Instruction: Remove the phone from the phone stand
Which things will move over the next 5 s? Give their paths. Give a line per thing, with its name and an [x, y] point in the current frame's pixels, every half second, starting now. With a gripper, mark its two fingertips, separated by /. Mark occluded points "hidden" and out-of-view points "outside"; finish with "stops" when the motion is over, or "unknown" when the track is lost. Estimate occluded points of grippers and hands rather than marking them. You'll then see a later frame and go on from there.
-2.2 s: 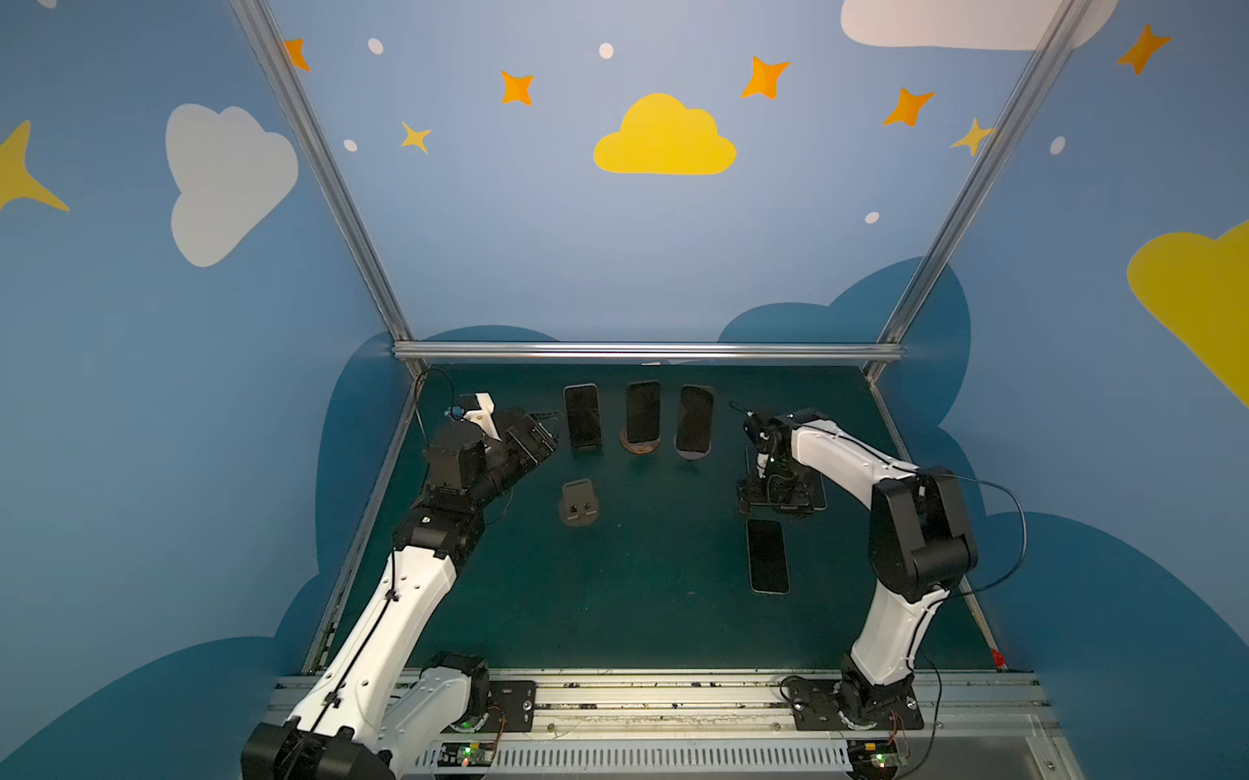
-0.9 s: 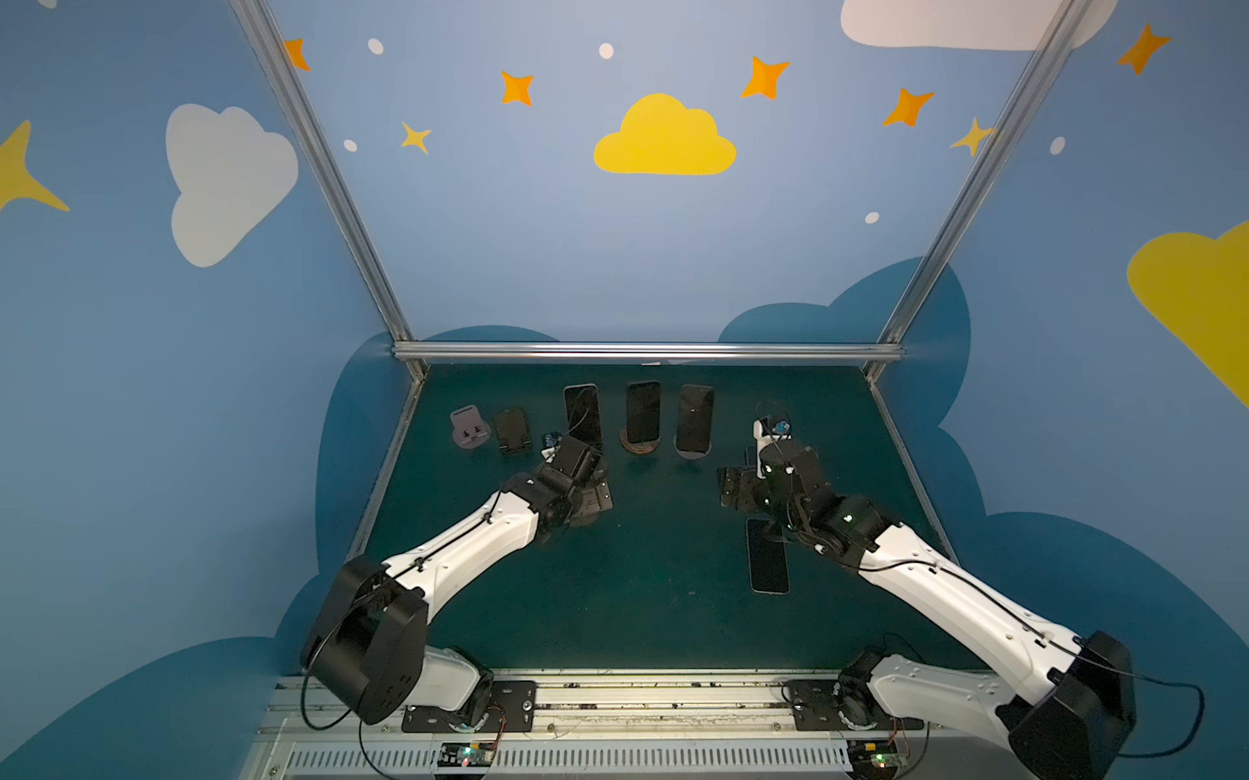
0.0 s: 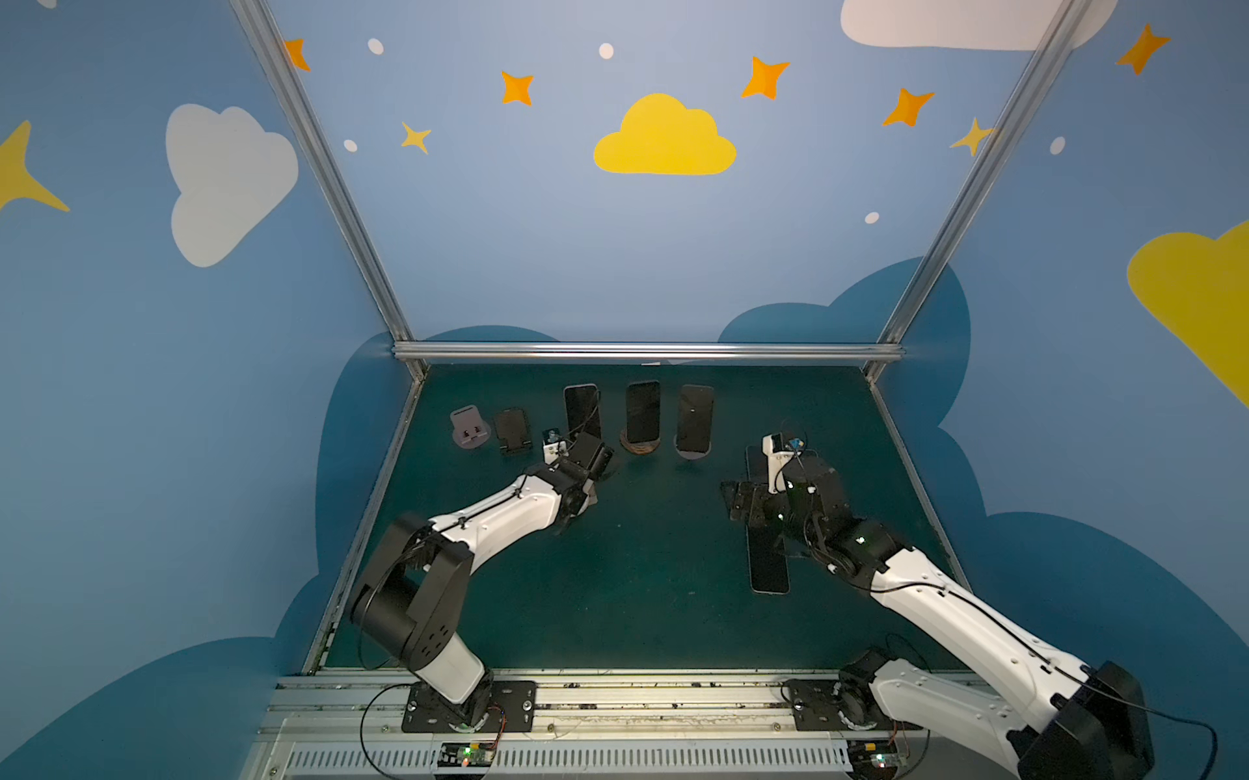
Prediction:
dark grey phone stand: [572, 499] [483, 474] [480, 474] [480, 474] [480, 474] hidden hidden hidden hidden hidden hidden
left gripper: [574, 501]/[591, 499] [489, 463]/[508, 459] [482, 449]/[501, 450] [487, 405]/[503, 427] [539, 370]/[558, 398] [555, 383]/[573, 409] stops
right gripper: [728, 519]/[724, 484] [728, 517]/[724, 482] [730, 517]/[726, 482] [727, 506]/[722, 471] [703, 452]/[703, 417] [677, 421]/[680, 388] [669, 409]/[671, 378] [668, 412]/[670, 379] stops

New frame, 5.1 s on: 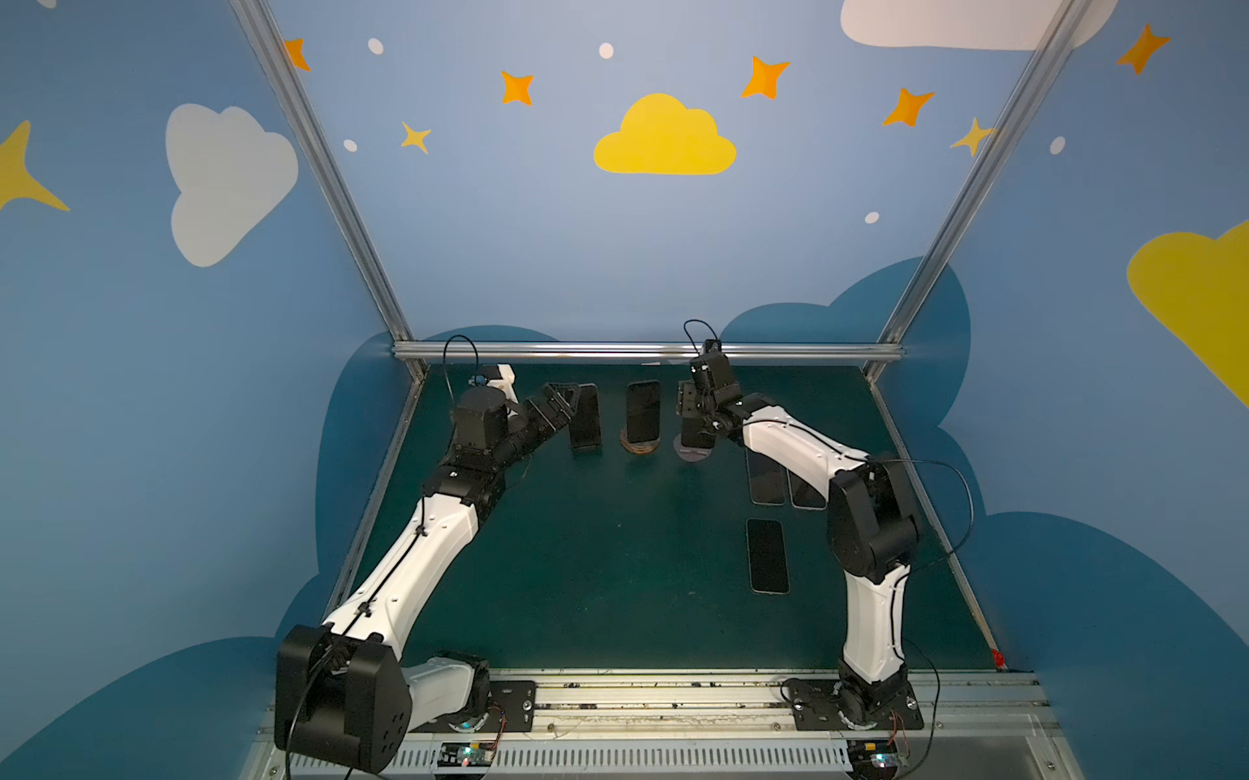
black phone: [699, 415] [703, 411] [730, 435] [763, 459] [806, 505] [808, 524] [810, 542] [764, 547] [722, 550] stops
left gripper: [558, 386]/[576, 413] [566, 390]/[584, 415] [580, 397]/[598, 425] [593, 405]/[609, 434] [597, 406]/[613, 437] stops
right gripper: [677, 415]/[679, 384] [683, 413]/[685, 382] [710, 437]/[712, 405] [740, 463]/[742, 430] [785, 508]/[785, 473] [787, 525]/[789, 490] [790, 541]/[793, 507] [745, 539]/[748, 505] [702, 536]/[705, 501] stops

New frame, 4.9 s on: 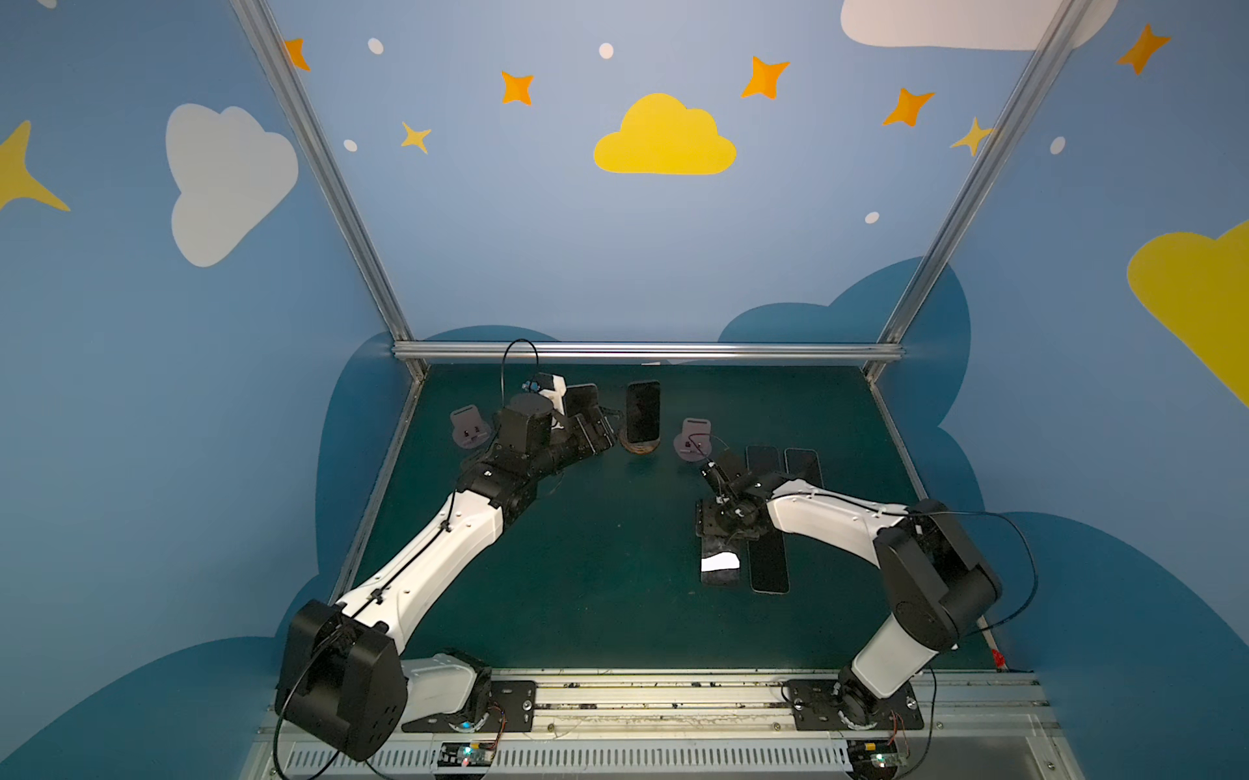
right gripper: [695, 536]/[699, 501] [693, 534]/[697, 499] [695, 537]/[699, 502] [697, 542]/[699, 507] [695, 542]/[697, 507] [694, 540]/[696, 505] [689, 540]/[693, 507] [692, 542]/[696, 509] [696, 535]/[698, 501] [692, 500]/[693, 466] [685, 452]/[687, 420]

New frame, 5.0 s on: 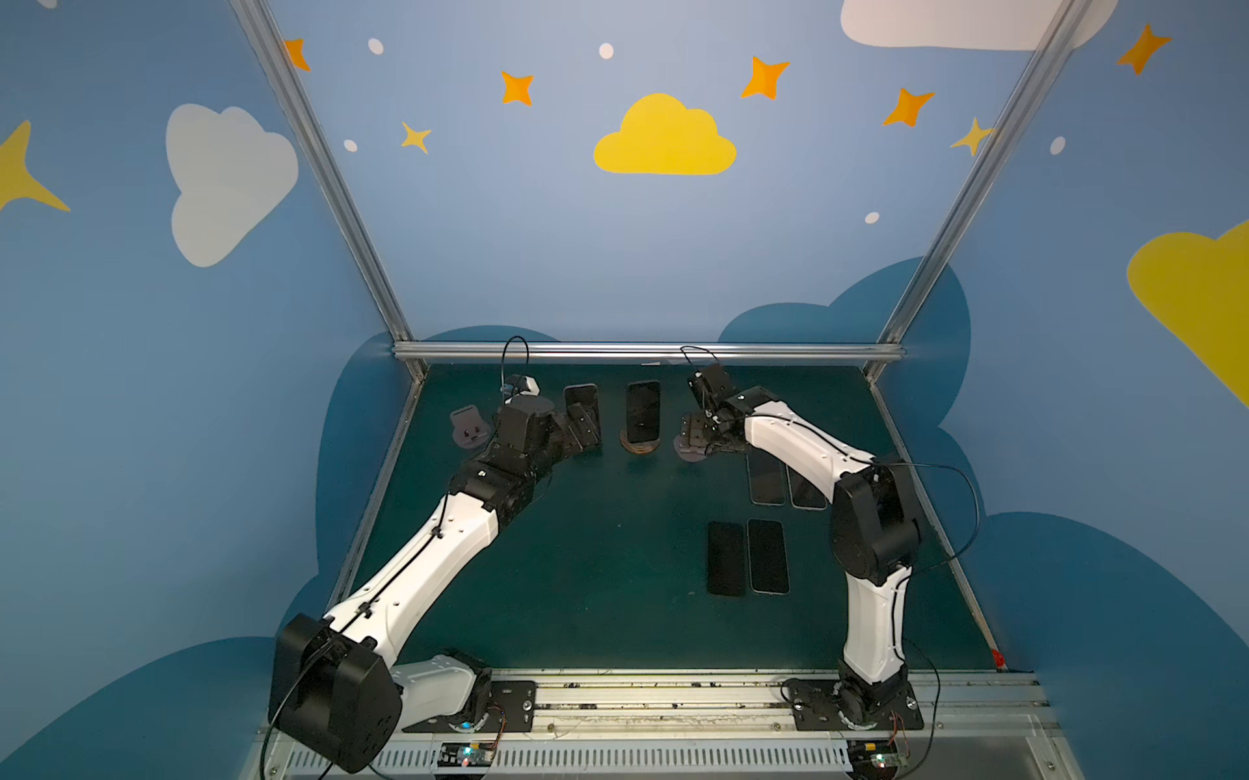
purple phone stand: [693, 439] [693, 439] [697, 437] [701, 419] [703, 402] [703, 402] hidden [703, 402] stops
left gripper: [584, 406]/[597, 439] [578, 404]/[591, 433] [582, 406]/[595, 437] [582, 406]/[596, 437] [584, 408]/[597, 437] [584, 408]/[599, 437] [548, 395]/[563, 421] [531, 387]/[548, 411] stops
right gripper: [685, 448]/[687, 417] [677, 441]/[681, 411] [681, 437]/[685, 413] [689, 420]/[692, 398] [693, 403]/[695, 380] [691, 389]/[695, 359] [649, 409]/[651, 375] [627, 404]/[629, 371] [620, 405]/[622, 372] [619, 407]/[621, 376] [620, 414]/[622, 383]

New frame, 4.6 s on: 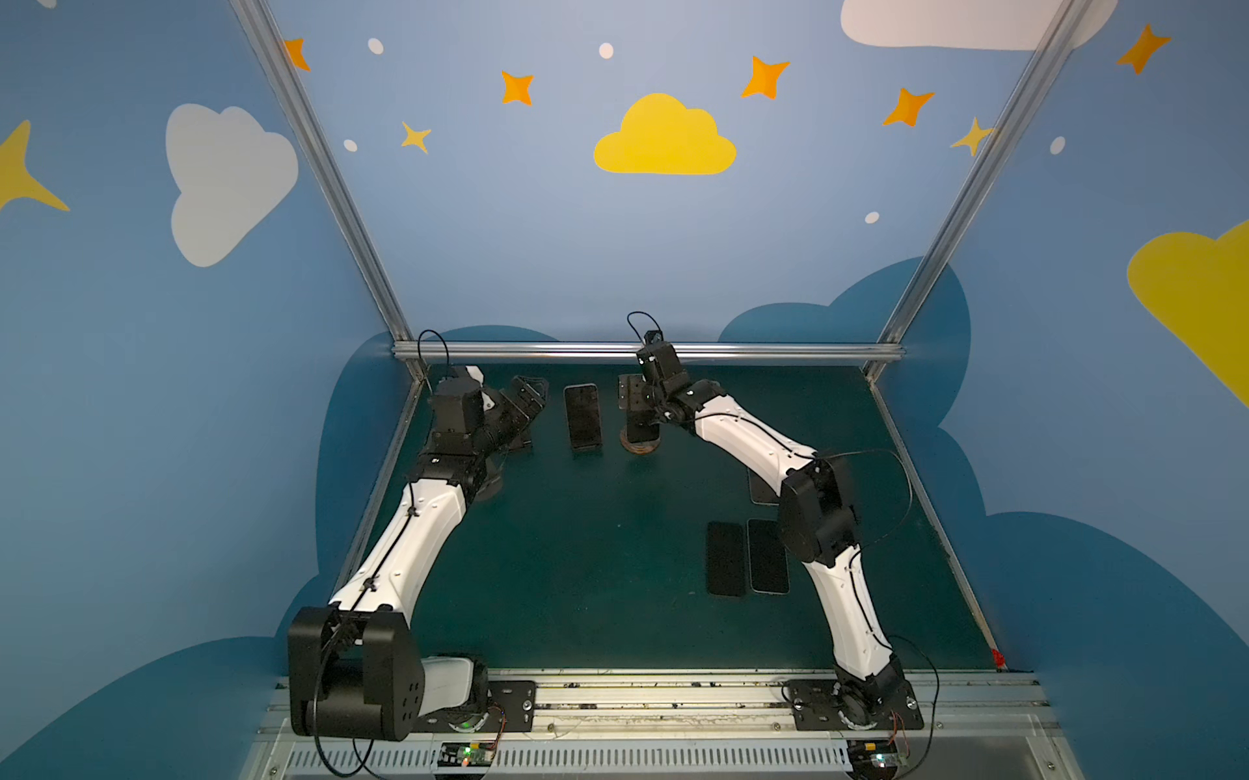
black phone: [642, 411] [642, 411] [642, 411] [650, 416] [659, 420] [671, 429] [702, 455] [720, 468] [723, 477] stops
left gripper: [527, 380]/[544, 404] [527, 382]/[544, 406] [527, 382]/[544, 406] [541, 384]/[558, 408] [555, 386]/[572, 411] [572, 391]/[589, 417] [599, 406]/[615, 435] stops
right gripper: [619, 408]/[621, 376] [621, 415]/[623, 384] [623, 415]/[624, 384] [631, 421]/[632, 390] [639, 426]/[640, 395] [652, 436]/[651, 405] [682, 460]/[681, 429] [699, 466]/[699, 435] stops

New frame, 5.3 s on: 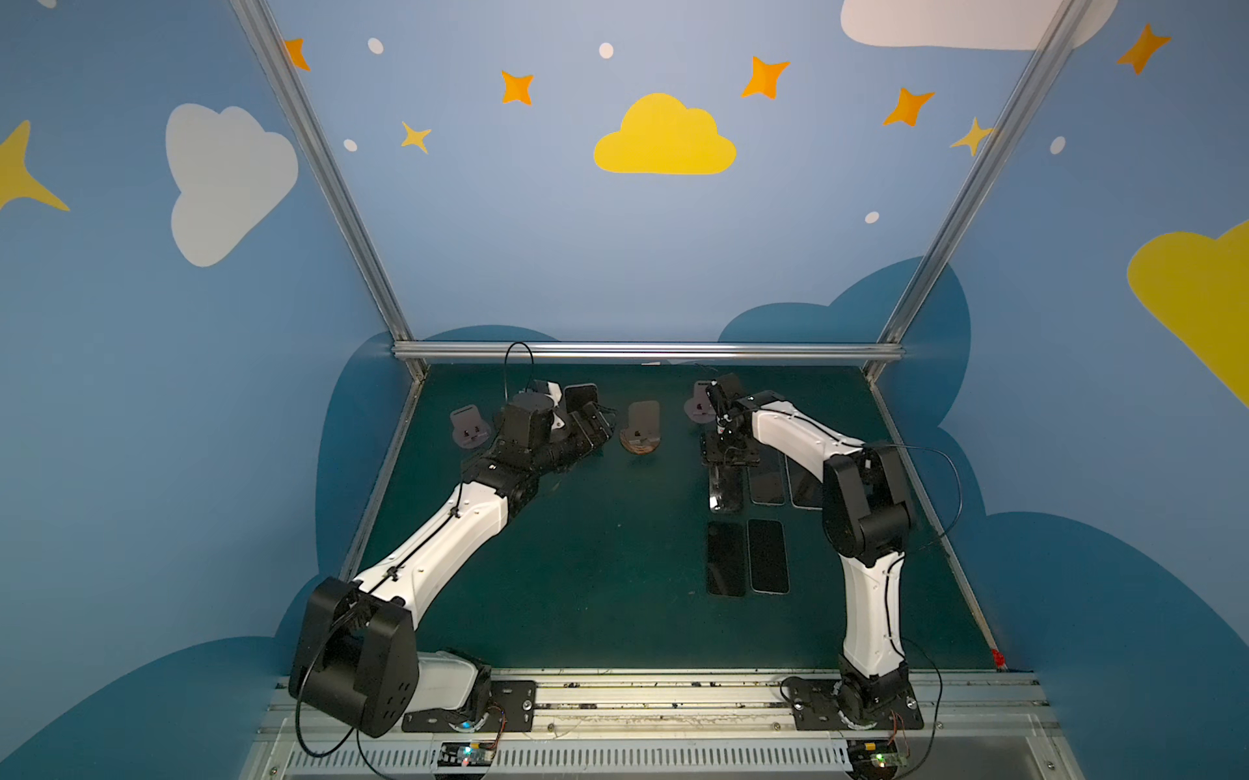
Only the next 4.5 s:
left gripper: [595, 406]/[611, 433] [593, 404]/[609, 433] [593, 404]/[609, 433] [595, 406]/[611, 433] [599, 406]/[615, 435] [595, 406]/[611, 435] [587, 405]/[602, 432] [580, 404]/[596, 430] [571, 402]/[586, 428] [551, 397]/[566, 422]
right gripper: [703, 464]/[703, 435] [695, 458]/[697, 433] [695, 460]/[697, 435] [695, 460]/[697, 435] [695, 462]/[697, 435] [700, 443]/[701, 411] [697, 438]/[696, 404] [691, 455]/[690, 419] [661, 467]/[658, 430] [620, 468]/[617, 429]

